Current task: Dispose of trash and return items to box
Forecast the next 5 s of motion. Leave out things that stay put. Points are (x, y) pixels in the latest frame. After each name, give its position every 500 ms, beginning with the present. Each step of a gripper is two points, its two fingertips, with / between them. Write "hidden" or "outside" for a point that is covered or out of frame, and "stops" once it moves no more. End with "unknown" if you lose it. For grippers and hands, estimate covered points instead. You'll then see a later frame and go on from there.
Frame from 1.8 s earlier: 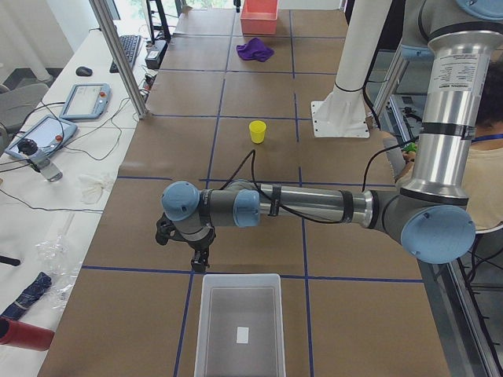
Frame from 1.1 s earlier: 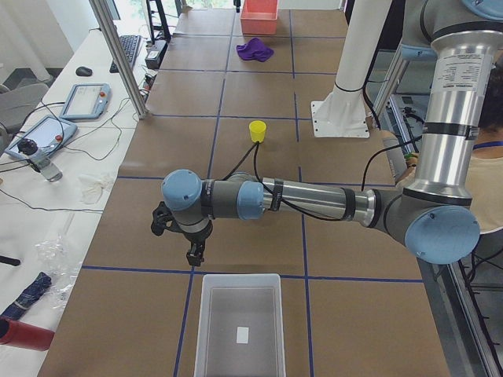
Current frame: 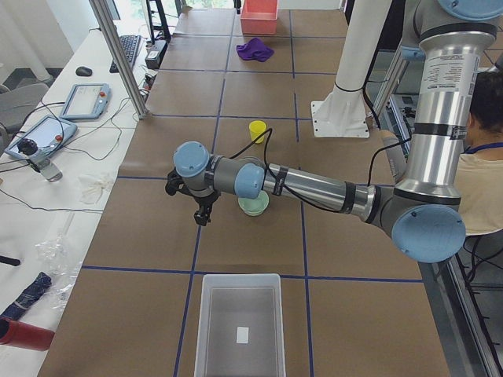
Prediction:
yellow cup: (257, 131) hidden hidden (257, 131) (257, 131) (257, 131) (257, 133) (249, 144) (238, 158) (229, 182) (225, 238)
robot's left gripper: (208, 220)/(218, 196) (229, 178)/(237, 159) (255, 147)/(257, 130) (260, 139)/(261, 125) (260, 140)/(261, 126) (258, 145)/(259, 132) (258, 145)/(258, 138) (256, 133)/(256, 132) (237, 139)/(237, 139) (221, 189)/(221, 188) (199, 257)/(200, 256)

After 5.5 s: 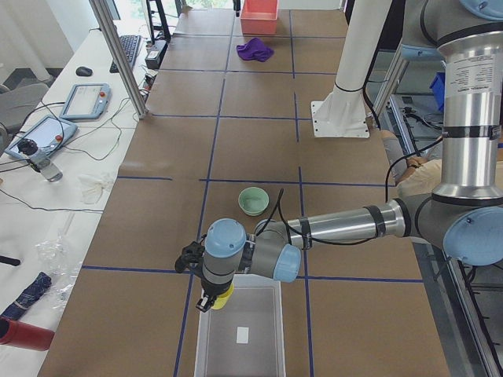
yellow cup: (221, 295) hidden hidden hidden hidden hidden hidden hidden (249, 308) stops
purple cloth: (255, 50) (255, 50) (255, 50) (255, 50) (255, 50) (255, 50) (255, 50) (255, 50) (254, 49) (251, 42) (247, 34)
robot's left gripper: (210, 303)/(211, 302) (232, 309)/(232, 308) (239, 313)/(240, 312) (243, 315)/(243, 314) (245, 320)/(246, 318) (240, 326)/(247, 309) (220, 314)/(234, 286) (210, 295)/(220, 265) (207, 282)/(215, 252) (212, 249)/(218, 222) (223, 220)/(226, 196)
robot's right gripper: (238, 18)/(236, 12) (239, 18)/(236, 13) (239, 19)/(237, 13) (239, 20)/(237, 14) (239, 20)/(237, 15) (238, 27)/(237, 22) (243, 35)/(243, 31) (250, 40)/(253, 36) (254, 47)/(257, 44) (256, 46)/(256, 46) (249, 30)/(249, 30)

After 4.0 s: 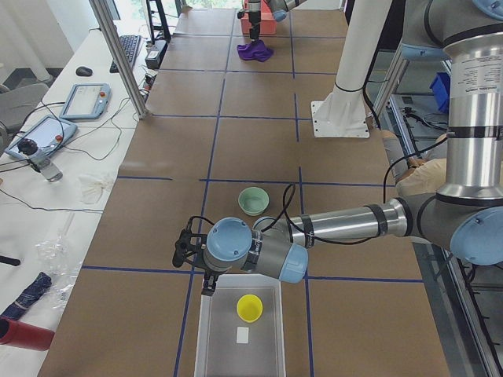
pale green bowl: (253, 201) hidden hidden hidden hidden hidden hidden hidden (253, 201) (254, 200) (246, 219)
purple cloth: (255, 50) (251, 42) (247, 35) (245, 27) (249, 14) (253, 4) (260, 7) (260, 12) stops
robot's left gripper: (207, 284)/(215, 253) (212, 253)/(218, 225) (222, 222)/(226, 198) (228, 210)/(230, 188) (228, 212)/(231, 191) (228, 213)/(231, 192) (230, 213)/(233, 191) (246, 216)/(249, 196) (254, 223)/(257, 204) (253, 218)/(254, 212) (251, 210)/(252, 209)
robot's right gripper: (254, 47)/(257, 43) (256, 47)/(256, 47) (249, 32)/(249, 32) (244, 10)/(244, 10) outside outside outside outside stops

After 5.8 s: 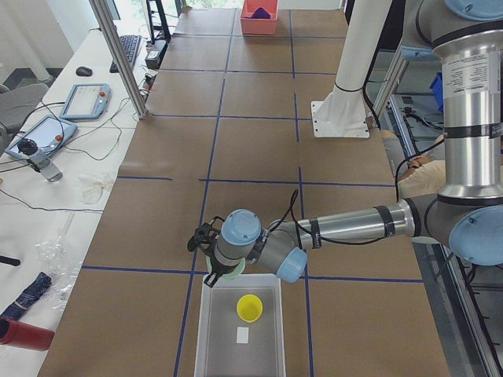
pale green bowl: (226, 263) (228, 316) (230, 339) (233, 357) (234, 364) stops
robot's left gripper: (216, 275)/(216, 274) (211, 329)/(212, 328) (218, 367)/(219, 366) outside/(225, 368) (199, 360)/(213, 335) (184, 273)/(194, 251) (204, 239)/(212, 216) (230, 251)/(237, 226) (234, 260)/(241, 234) stops
robot's right gripper: outside (246, 1)/outside (246, 1)/outside (247, 2)/outside (246, 5)/(246, 1) (242, 8)/(243, 2) (240, 10)/(241, 4) stops

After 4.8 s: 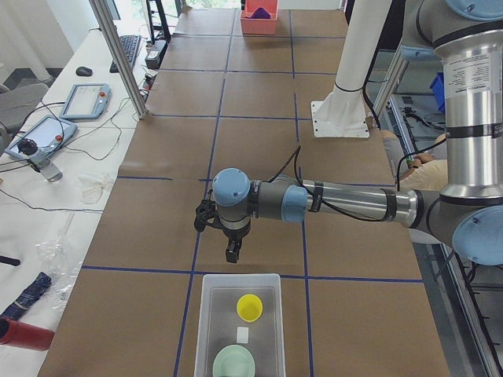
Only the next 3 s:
robot's left gripper: (235, 258)/(242, 231) (227, 260)/(235, 233) (218, 252)/(228, 226) stops

